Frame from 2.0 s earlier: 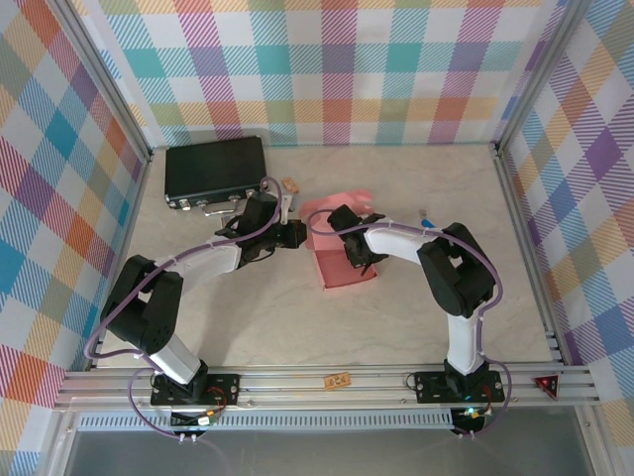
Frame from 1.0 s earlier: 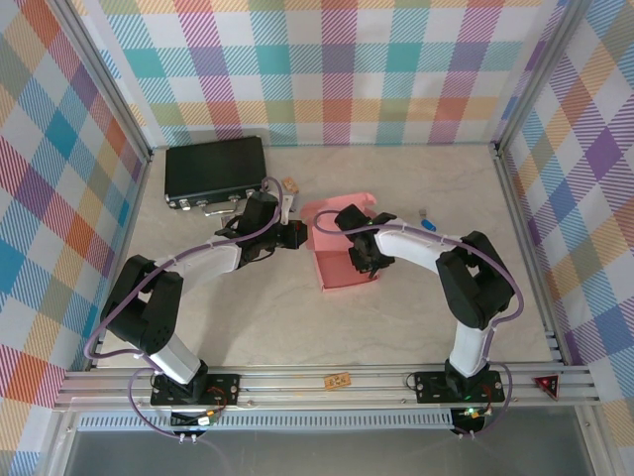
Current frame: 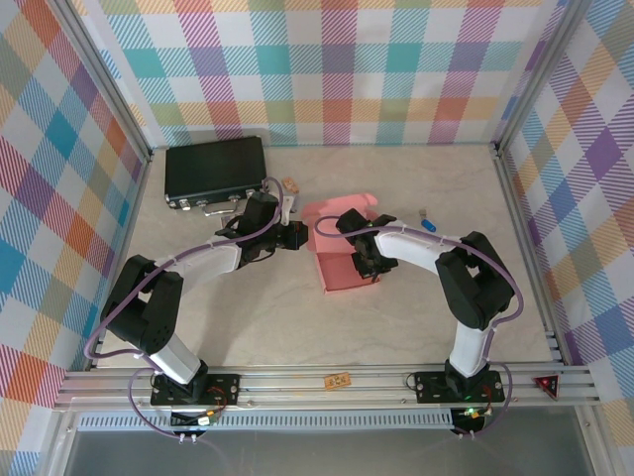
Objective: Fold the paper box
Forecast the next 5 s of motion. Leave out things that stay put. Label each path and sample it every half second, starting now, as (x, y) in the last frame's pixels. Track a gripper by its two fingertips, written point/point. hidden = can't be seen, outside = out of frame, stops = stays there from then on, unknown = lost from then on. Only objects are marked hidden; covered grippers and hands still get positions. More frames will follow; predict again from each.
robot's left gripper: (306, 231)/(306, 231) (308, 231)/(308, 231) (309, 231)/(309, 231) (310, 229)/(310, 229) (313, 228)/(313, 228) (314, 227)/(314, 227) (315, 227)/(315, 227) (315, 227)/(315, 227) (315, 228)/(315, 228) (318, 229)/(318, 229) (320, 229)/(320, 229)
robot's right gripper: (375, 269)/(380, 268) (376, 269)/(381, 268) (377, 269)/(382, 268) (375, 268)/(383, 266) (374, 262)/(385, 260) (373, 254)/(382, 252) (375, 255)/(380, 254) (376, 255)/(379, 254) (377, 254)/(380, 253) (374, 256)/(384, 254) (369, 250)/(387, 247)

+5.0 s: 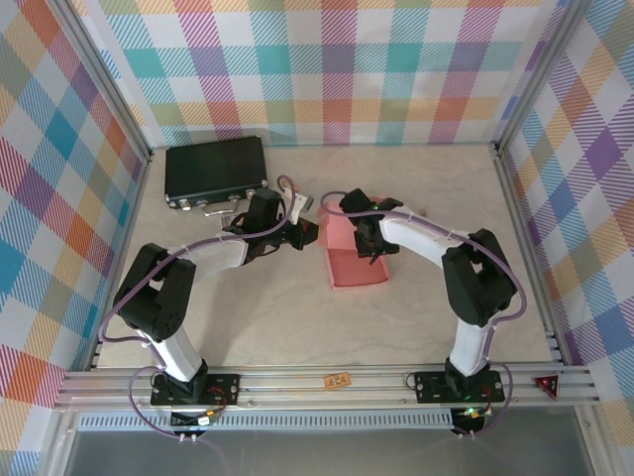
key with blue tag: (426, 220) hidden hidden (426, 220) (426, 220) (426, 220) (427, 220) (429, 216) (423, 218) (386, 233) (359, 249)
robot's left gripper: (320, 229)/(320, 229) (316, 224)/(325, 229) (291, 212)/(309, 221) (256, 237)/(276, 239) (254, 252)/(273, 252) (255, 253)/(274, 253) (256, 253)/(275, 253) stops
robot's right gripper: (369, 250)/(387, 247) (389, 242)/(409, 242) (419, 236)/(435, 239) (425, 221)/(435, 221) (422, 210)/(432, 210) (420, 216)/(429, 216) (422, 218)/(426, 218) (428, 216)/(428, 216) (430, 213)/(430, 213) (383, 225)/(383, 225) (357, 259)/(358, 259)

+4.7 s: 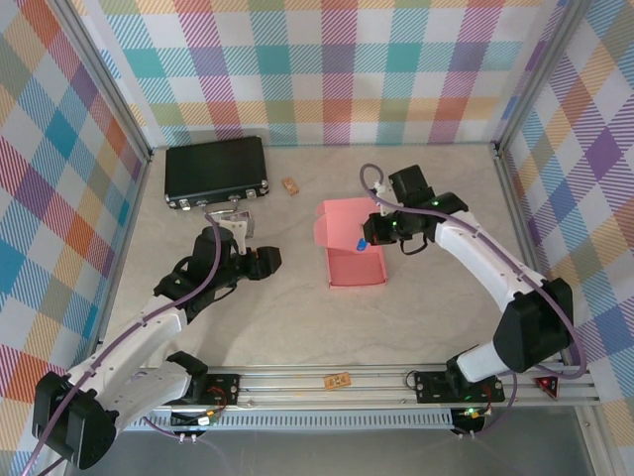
key with blue tag: (364, 242) (355, 253) (347, 264) stops
robot's left gripper: (260, 253)/(278, 253) (261, 254)/(279, 253) (261, 254)/(279, 254) (270, 259)/(287, 258) (298, 236)/(312, 238) (311, 222)/(325, 228) (315, 217)/(327, 222) (317, 221)/(328, 225) (321, 219)/(327, 221) (325, 217)/(328, 218) (326, 214)/(329, 216)
robot's right gripper: (367, 235)/(367, 235) (356, 267)/(357, 267) (357, 268)/(367, 267) (368, 251)/(380, 250) (395, 234)/(409, 235) (389, 229)/(403, 227) (384, 222)/(397, 218) (383, 223)/(394, 219) (384, 221)/(391, 219) (388, 217)/(390, 216) (388, 216)/(391, 216)

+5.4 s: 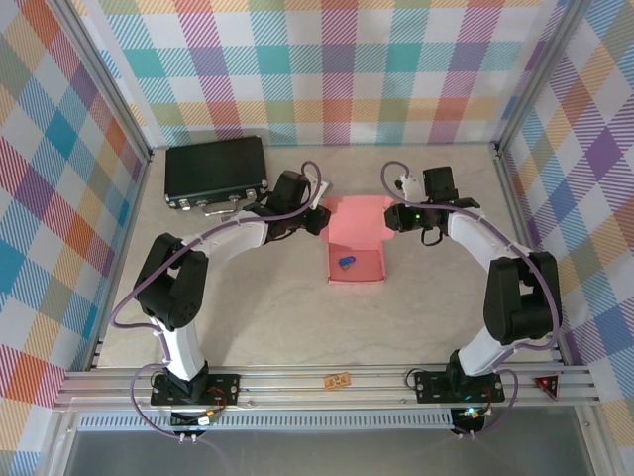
pink paper box: (357, 238) (356, 236) (355, 235) (353, 234) (352, 233) (350, 233) (347, 229) (342, 223) (339, 223) stops
key with blue tag: (347, 263) (345, 258) (345, 252) (344, 250) (342, 249) (340, 248) (337, 244) (331, 240) (328, 239) stops
robot's left gripper: (327, 215)/(328, 216) (328, 211)/(330, 212) (327, 210)/(331, 212) (322, 209)/(328, 212) (324, 210)/(325, 211) (323, 211)/(325, 212) (317, 208)/(318, 208) (311, 202)/(314, 202) (310, 205)/(313, 205) (309, 207)/(316, 207) (307, 212)/(315, 211)
robot's right gripper: (386, 219)/(393, 218) (386, 218)/(387, 218) (385, 218)/(386, 218) (385, 216)/(385, 216) (382, 217)/(383, 217) (383, 216)/(383, 216) (374, 211)/(375, 211) (367, 203)/(368, 203) (365, 204)/(365, 204) (365, 209)/(365, 208) (364, 210)/(365, 210)

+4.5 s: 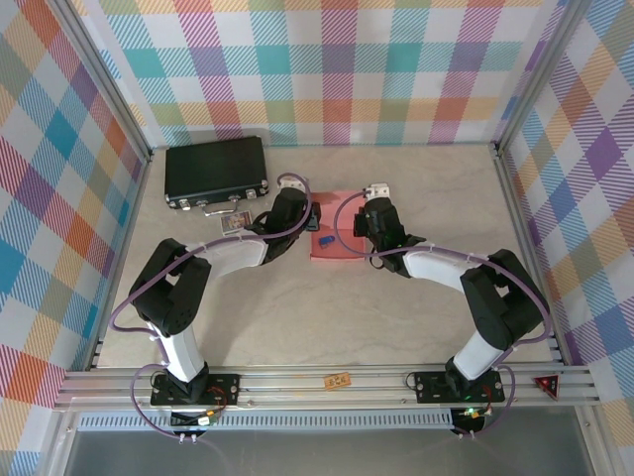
pink paper box: (337, 225) (336, 225) (336, 226) (336, 227) (336, 229) (336, 231) (335, 235) (334, 240) (333, 243) stops
robot's left gripper: (309, 207)/(316, 207) (307, 212)/(315, 211) (301, 212)/(310, 211) (306, 214)/(309, 214) (309, 216)/(310, 215) (309, 220)/(309, 220) (310, 225)/(310, 225) (309, 233)/(310, 233) (307, 240)/(310, 240) (306, 245)/(309, 245) (301, 252)/(307, 253)
robot's right gripper: (365, 208)/(365, 208) (364, 210)/(365, 210) (365, 210)/(366, 210) (366, 210)/(366, 210) (365, 211)/(366, 211) (364, 215)/(365, 215) (363, 220)/(363, 220) (362, 228)/(362, 228) (362, 235)/(362, 235) (361, 241)/(362, 241) (361, 246)/(361, 246)

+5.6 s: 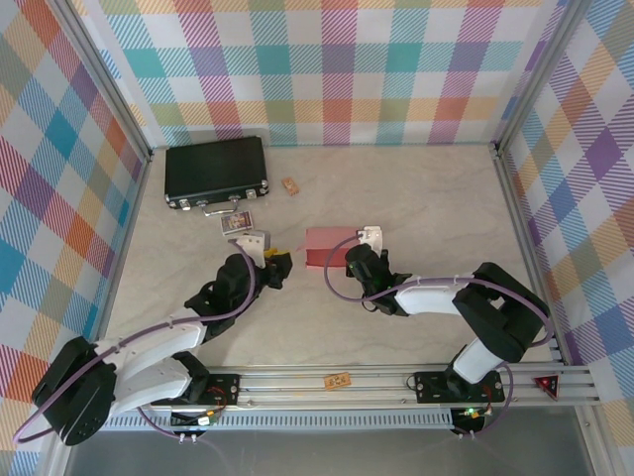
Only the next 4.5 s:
robot's left gripper: (277, 251)/(288, 253) (283, 216)/(293, 216) (313, 232)/(316, 232) (316, 240)/(318, 240) (316, 240)/(319, 240) (316, 240)/(320, 240) (316, 241)/(320, 241) (316, 249)/(319, 248) (308, 245)/(316, 244) (300, 237)/(312, 238)
robot's right gripper: (360, 248)/(361, 248) (361, 251)/(362, 251) (362, 253)/(364, 253) (360, 258)/(374, 258) (375, 260)/(394, 260) (366, 238)/(382, 238) (348, 252)/(354, 251) (347, 247)/(354, 245) (355, 239)/(368, 238) (361, 263)/(377, 265)

